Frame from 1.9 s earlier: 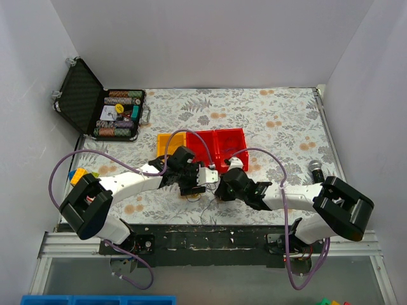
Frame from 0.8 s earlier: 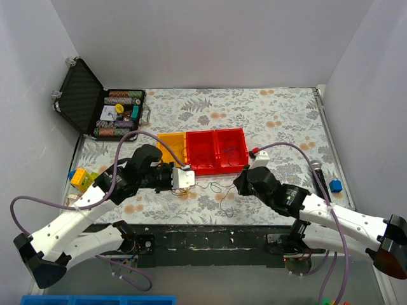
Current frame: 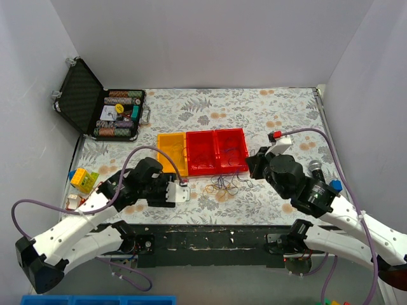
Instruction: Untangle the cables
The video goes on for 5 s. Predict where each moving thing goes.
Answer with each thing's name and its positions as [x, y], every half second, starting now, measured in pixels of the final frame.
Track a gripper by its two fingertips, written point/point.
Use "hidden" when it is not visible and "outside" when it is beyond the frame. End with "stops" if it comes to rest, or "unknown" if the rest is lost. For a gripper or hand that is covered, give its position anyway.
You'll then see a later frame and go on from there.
yellow cable: [219, 188] [222, 189] [225, 190] [226, 190] [227, 190] [228, 190] [228, 188] [203, 167] [139, 113] [64, 88] [30, 82]
thin purple cable: [223, 184] [228, 184] [232, 185] [233, 184] [234, 184] [234, 184] [234, 184] [219, 183] [194, 146] [152, 133] hidden
thin black cable: [240, 178] [244, 180] [247, 181] [248, 181] [249, 181] [249, 181] [250, 181] [252, 176] [253, 178] [254, 186] [252, 191]
robot's left gripper: [168, 183]/[167, 198] [199, 184]/[198, 200] [213, 190]/[213, 203] [213, 193]/[213, 199] [208, 192]/[209, 199] [213, 186]/[213, 194] [213, 188]/[213, 190] [197, 170]/[197, 172] [147, 109]/[149, 111] [10, 70]/[14, 71] outside
robot's right gripper: [246, 158]/[246, 158] [251, 164]/[251, 164] [256, 163]/[256, 163] [258, 163]/[258, 163] [259, 163]/[259, 163] [259, 163]/[259, 163] [259, 163]/[259, 163] [267, 153]/[267, 153] [263, 169]/[263, 169] [265, 178]/[265, 178] [269, 186]/[269, 186]

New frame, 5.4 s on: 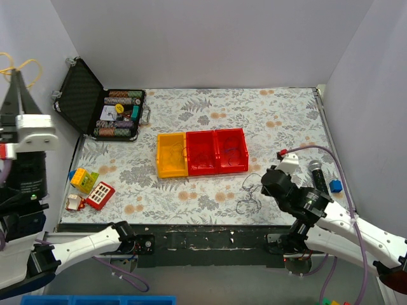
yellow cable: [18, 70] [90, 87] [103, 89] [102, 86] [101, 89] [97, 86] [104, 91] [107, 92] [107, 90] [124, 95] [141, 93]
thin purple cable: hidden [205, 132] [170, 161] [132, 193] [155, 177] [110, 195] [154, 175] [157, 169] [138, 185] [195, 154] [153, 195]
thin black cable: [250, 194] [243, 162] [239, 138] [236, 117] [234, 129] [233, 150] [231, 155] stops
robot's left gripper: [19, 66]/[23, 66] [84, 78]/[86, 79] [102, 84]/[105, 85] [105, 87]/[107, 88] [101, 87]/[103, 88] [101, 87]/[103, 88] [101, 87]/[103, 88] [101, 86]/[104, 87] [106, 88]/[108, 89] [116, 90]/[118, 91] [143, 92]/[144, 94]
robot's right gripper: [264, 180]/[264, 180] [247, 133]/[247, 133] [250, 96]/[250, 96] [245, 101]/[245, 101] [244, 91]/[244, 91] [241, 125]/[241, 125] [235, 141]/[235, 141] [230, 142]/[230, 142] [219, 131]/[231, 130] [201, 171]/[209, 162] [179, 182]/[187, 172]

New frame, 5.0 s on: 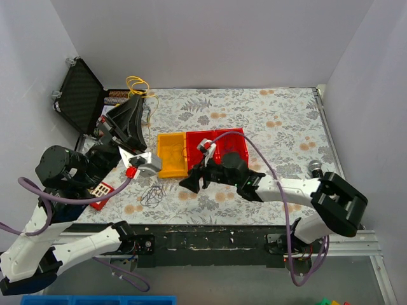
yellow cable: [141, 93] [139, 92] [136, 90] [136, 87] [138, 87] [144, 90] [174, 106] [166, 85] [169, 107] [157, 110] [157, 111]
thin purple cable: [153, 195] [154, 193] [163, 182] [175, 182] [185, 180] [197, 174] [219, 138] [227, 147] [228, 153] stops
robot's left gripper: [143, 92]/[144, 94] [139, 93]/[140, 94] [135, 88]/[136, 89] [129, 73]/[131, 74] [116, 65]/[119, 66] [142, 87]/[144, 89] [165, 100]/[166, 101] [163, 77]/[165, 78] [159, 96]/[161, 97] [158, 100]/[159, 100] [159, 109]/[160, 109]
robot's right gripper: [179, 183]/[187, 173] [167, 193]/[174, 181] [161, 190]/[166, 180] [173, 200]/[177, 193] [189, 201]/[189, 201] [195, 177]/[195, 177] [219, 139]/[219, 139] [227, 148]/[227, 148] [229, 151]/[231, 151] [224, 144]/[233, 143] [225, 142]/[236, 140]

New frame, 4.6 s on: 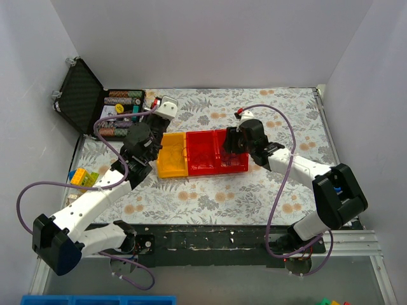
yellow cable: [158, 111] [157, 111] [155, 112] [154, 113] [156, 122] [151, 119] [152, 124] [164, 142] [171, 151] stops
robot's left gripper: [158, 101]/[160, 102] [159, 108]/[160, 108] [156, 93]/[157, 94] [155, 99]/[157, 99] [156, 118]/[157, 119] [147, 110]/[149, 111] [146, 116]/[148, 116] [161, 131]/[162, 131] [156, 134]/[157, 134] [167, 141]/[168, 142] [167, 126]/[183, 143]
robot's right gripper: [223, 144]/[234, 143] [225, 142]/[236, 140] [226, 142]/[237, 141] [226, 143]/[238, 142] [228, 139]/[240, 138] [228, 138]/[241, 137] [228, 139]/[241, 137] [229, 139]/[241, 138] [230, 143]/[243, 142] stops

